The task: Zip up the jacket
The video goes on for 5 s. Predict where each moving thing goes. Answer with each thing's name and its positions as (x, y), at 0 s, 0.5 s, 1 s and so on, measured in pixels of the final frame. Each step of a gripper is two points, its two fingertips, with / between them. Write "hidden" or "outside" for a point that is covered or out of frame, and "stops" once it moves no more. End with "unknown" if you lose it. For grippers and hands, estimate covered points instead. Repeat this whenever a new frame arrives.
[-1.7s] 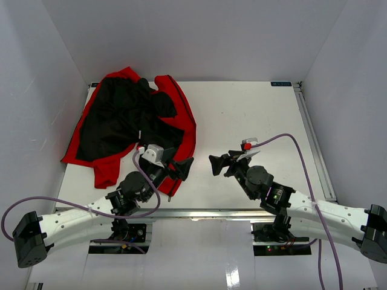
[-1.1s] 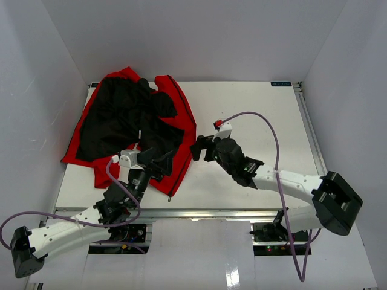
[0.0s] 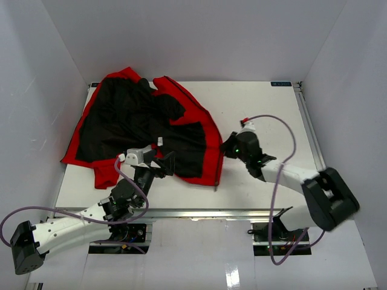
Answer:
red jacket with black lining: (140, 130) (173, 136) (200, 140) (203, 140) (191, 142) (189, 144) stops
robot's left gripper: (155, 150)/(174, 152) (163, 149)/(183, 152) (157, 152)/(176, 149) (178, 156)/(194, 154) (176, 138)/(194, 137) (195, 167)/(204, 174) (203, 169)/(209, 179) (206, 170)/(208, 172) stops
robot's right gripper: (219, 146)/(219, 146) (278, 135)/(279, 135) (308, 127)/(308, 127) (275, 121)/(275, 121) (207, 149)/(207, 149) (208, 150)/(208, 150) (205, 150)/(205, 150) (204, 151)/(205, 151) (202, 152)/(210, 149) (213, 170)/(220, 166) (210, 182)/(216, 177)

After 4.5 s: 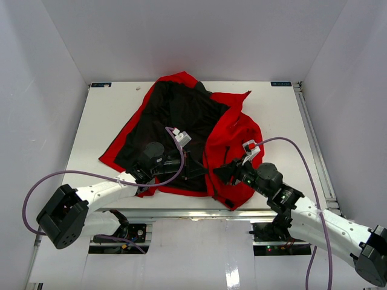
robot's left gripper: (208, 170)/(208, 171) (208, 170)/(209, 170) (209, 169)/(209, 170) (201, 160)/(209, 166) (196, 167)/(205, 171) (196, 166)/(207, 172) (201, 169)/(210, 172) (205, 169)/(210, 170) (208, 171)/(209, 171) (208, 175)/(208, 176) (208, 176)/(208, 177)
robot's right gripper: (213, 170)/(220, 166) (210, 182)/(216, 177) (209, 182)/(211, 180) (212, 177)/(212, 177) (214, 177)/(214, 176) (214, 174)/(214, 173) (215, 172)/(215, 171) (215, 170)/(216, 170) (216, 170)/(223, 167) (217, 170)/(224, 163) (209, 184)/(213, 176)

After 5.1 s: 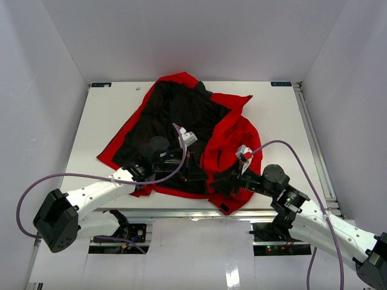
robot's left gripper: (208, 176)/(208, 177) (210, 176)/(210, 177) (212, 176)/(212, 176) (208, 168)/(211, 172) (198, 165)/(204, 169) (200, 166)/(206, 171) (203, 167)/(209, 171) (207, 171)/(208, 171) (209, 176)/(209, 177) stops
robot's right gripper: (209, 184)/(213, 176) (209, 186)/(214, 177) (208, 190)/(211, 180) (210, 184)/(210, 183) (209, 180)/(209, 179) (208, 175)/(208, 175) (206, 172)/(206, 172) (204, 176)/(209, 169) (204, 182)/(206, 175) stops

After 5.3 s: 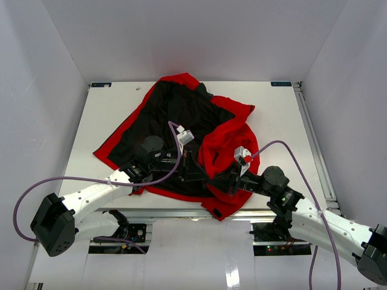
red jacket with black lining: (183, 148) (183, 148) (183, 148) (183, 148) (183, 148) (183, 148) (183, 148) (183, 148) (183, 148) (186, 148) (191, 148)
robot's left gripper: (208, 176)/(209, 177) (208, 176)/(209, 177) (208, 176)/(209, 177) (204, 169)/(207, 172) (204, 169)/(205, 171) (184, 145)/(192, 145) (109, 160)/(117, 147) (93, 169)/(96, 155) (98, 168)/(101, 154) (107, 153)/(107, 153) (127, 136)/(127, 136)
robot's right gripper: (206, 181)/(207, 179) (206, 183)/(206, 180) (206, 182)/(206, 182) (208, 180)/(208, 179) (208, 177)/(209, 176) (210, 168)/(210, 168) (215, 169)/(216, 169) (219, 172)/(219, 171) stops

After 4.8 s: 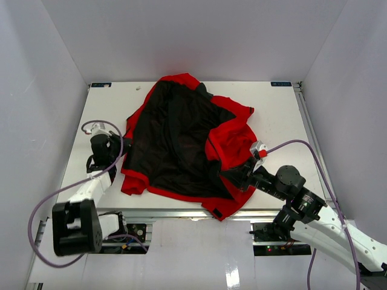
robot's left gripper: (128, 140)/(128, 140) (166, 151)/(166, 151) (178, 169)/(188, 172) (179, 162)/(190, 162) (184, 162)/(191, 160) (190, 166)/(199, 163) (188, 172)/(197, 169) (190, 171)/(191, 171) (188, 162)/(190, 162) (189, 163)/(189, 163) (196, 151)/(196, 151)
robot's right gripper: (220, 172)/(221, 171) (220, 171)/(220, 171) (219, 170)/(220, 170) (221, 168)/(222, 167) (226, 165)/(226, 165) (227, 164)/(228, 164) (229, 164)/(230, 163) (229, 164)/(230, 164) (229, 164)/(230, 164) (229, 164)/(229, 164) (215, 168)/(215, 167)

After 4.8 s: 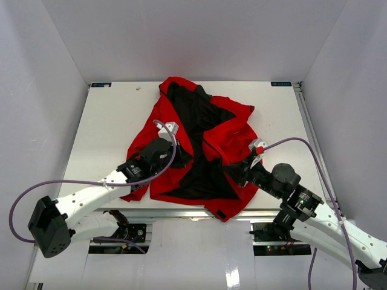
robot's left gripper: (192, 157)/(192, 157) (190, 155)/(190, 155) (184, 155)/(184, 155) (189, 158)/(189, 158) (189, 162)/(189, 162) (190, 163)/(190, 163) (191, 165)/(191, 165) (191, 166)/(191, 166) (189, 162)/(189, 162) stops
robot's right gripper: (222, 167)/(222, 166) (206, 168)/(206, 168) (201, 167)/(202, 167) (200, 171)/(200, 170) (198, 171)/(198, 170) stops

